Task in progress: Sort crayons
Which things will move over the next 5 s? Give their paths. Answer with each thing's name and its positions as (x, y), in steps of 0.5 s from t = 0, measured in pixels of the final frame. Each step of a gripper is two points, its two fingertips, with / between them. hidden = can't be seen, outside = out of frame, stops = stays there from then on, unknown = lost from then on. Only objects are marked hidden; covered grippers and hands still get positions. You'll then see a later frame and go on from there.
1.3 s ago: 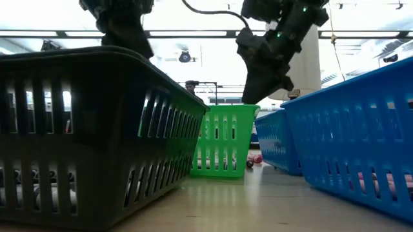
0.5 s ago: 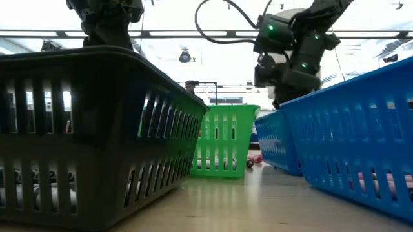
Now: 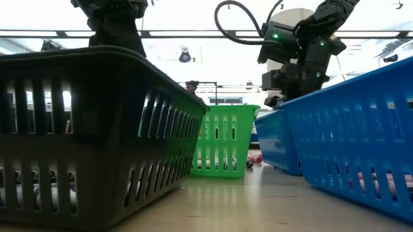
red-pink crayon: (256, 158) (257, 157) (258, 157) (259, 156) hidden (250, 87) (288, 66) (342, 49) (368, 125) (378, 184) (382, 189)
robot's left gripper: (143, 69)/(148, 62) (144, 69)/(149, 61) (144, 69)/(150, 61) (144, 69)/(149, 62) (145, 69)/(150, 62) (141, 72)/(146, 66) (142, 71)/(146, 66) (143, 71)/(147, 66) (145, 70)/(149, 64) (156, 61)/(159, 55) (190, 39)/(193, 34)
robot's right gripper: (290, 145)/(283, 144) (290, 154)/(282, 153) (288, 157)/(282, 156) (287, 157)/(285, 156) (270, 134)/(268, 134) (262, 100)/(261, 101) (314, 67)/(311, 71) (397, 33)/(389, 42) outside outside (279, 26)/(279, 36)

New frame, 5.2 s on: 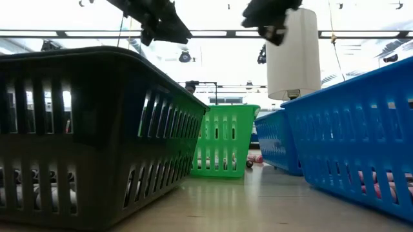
robot's left gripper: (189, 45)/(193, 40) (194, 55)/(198, 48) (162, 107)/(168, 100) (181, 124)/(189, 119) (179, 122)/(186, 119) (159, 103)/(162, 100) (150, 95)/(154, 92) (147, 82)/(149, 80) (142, 79)/(143, 77) (143, 76)/(144, 73) (142, 76)/(145, 71)
robot's right gripper: (244, 18)/(244, 27) (234, 57)/(233, 61) (244, 81)/(243, 84) (243, 84)/(244, 87) (258, 95)/(259, 97) (240, 118)/(244, 120) (229, 132)/(237, 133) (228, 136)/(239, 134) (224, 146)/(236, 144) (229, 154)/(237, 154) (228, 154)/(230, 154)

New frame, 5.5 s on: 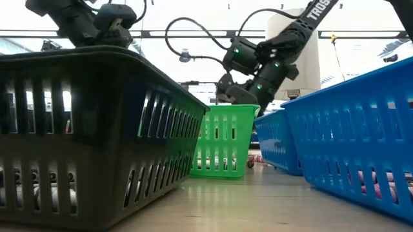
magenta crayon: (247, 155) hidden (221, 72) (261, 57) (310, 50) (356, 44) (396, 39) (391, 46) (382, 158) (381, 180) (381, 180)
robot's left gripper: (130, 94)/(137, 86) (143, 36)/(143, 21) (120, 56)/(119, 43) (127, 47)/(126, 35) (144, 28)/(142, 16) (145, 47)/(146, 39) (154, 37)/(153, 25) (155, 20)/(152, 0) (129, 31)/(123, 7) (129, 70)/(129, 52) (136, 96)/(139, 82)
robot's right gripper: (225, 147)/(225, 147) (210, 111)/(211, 112) (224, 69)/(225, 71) (249, 56)/(250, 58) (336, 35)/(334, 38) (335, 62)/(333, 65) outside outside outside (276, 64)/(277, 79) (269, 112)/(266, 116)

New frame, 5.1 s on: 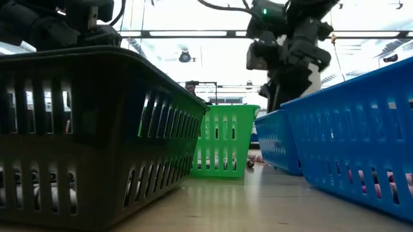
pink crayon: (261, 159) (261, 159) (262, 159) (263, 159) (263, 159) (263, 159) (262, 155) (255, 129) (245, 90) (235, 52) (262, 47)
robot's left gripper: (137, 98)/(140, 84) (139, 101)/(143, 89) (139, 101)/(143, 89) (139, 101)/(143, 89) (139, 101)/(143, 89) (139, 101)/(143, 89) (138, 101)/(142, 89) (135, 100)/(138, 86) (129, 109)/(132, 97) (126, 113)/(128, 104) (134, 96)/(133, 88)
robot's right gripper: (274, 118)/(269, 122) (276, 136)/(265, 136) (285, 156)/(274, 154) (286, 158)/(275, 156) (286, 158)/(277, 157) (286, 160)/(281, 159) (281, 157)/(279, 157) (253, 127)/(251, 128) (233, 82)/(232, 83) (241, 50)/(240, 53) (265, 43)/(265, 46)

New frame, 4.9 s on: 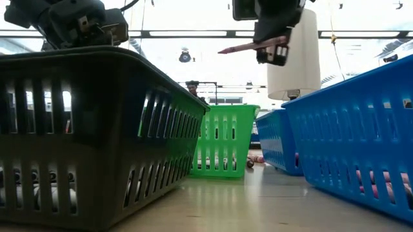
pink crayon: (252, 46) (300, 53) (378, 47) (381, 129) (383, 179) stops
robot's left gripper: (135, 97)/(135, 89) (132, 96)/(133, 87) (131, 97)/(134, 86) (131, 97)/(133, 87) (143, 93)/(147, 82) (147, 96)/(152, 86) (145, 97)/(151, 87) stops
robot's right gripper: (257, 42)/(257, 46) (306, 48)/(306, 52) (405, 36)/(398, 45) outside (263, 77)/(264, 88) (244, 139)/(247, 141) (225, 149)/(231, 151) (229, 154)/(235, 155) (233, 156)/(233, 156) (245, 139)/(247, 141) (249, 140)/(254, 143)

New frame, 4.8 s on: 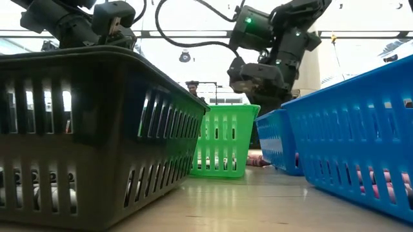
pink crayon: (253, 158) (253, 158) (253, 158) (253, 155) (252, 148) (251, 140) (244, 95) (248, 54) (299, 101) (350, 147) (381, 175)
robot's right gripper: (251, 140)/(255, 143) (246, 146)/(251, 148) (245, 155)/(251, 155) (247, 161)/(252, 162) (246, 156)/(247, 156) (234, 141)/(235, 141) (223, 104)/(223, 104) (250, 27)/(250, 31) (410, 46)/(402, 59) (364, 52)/(356, 79) (236, 87)/(240, 97)

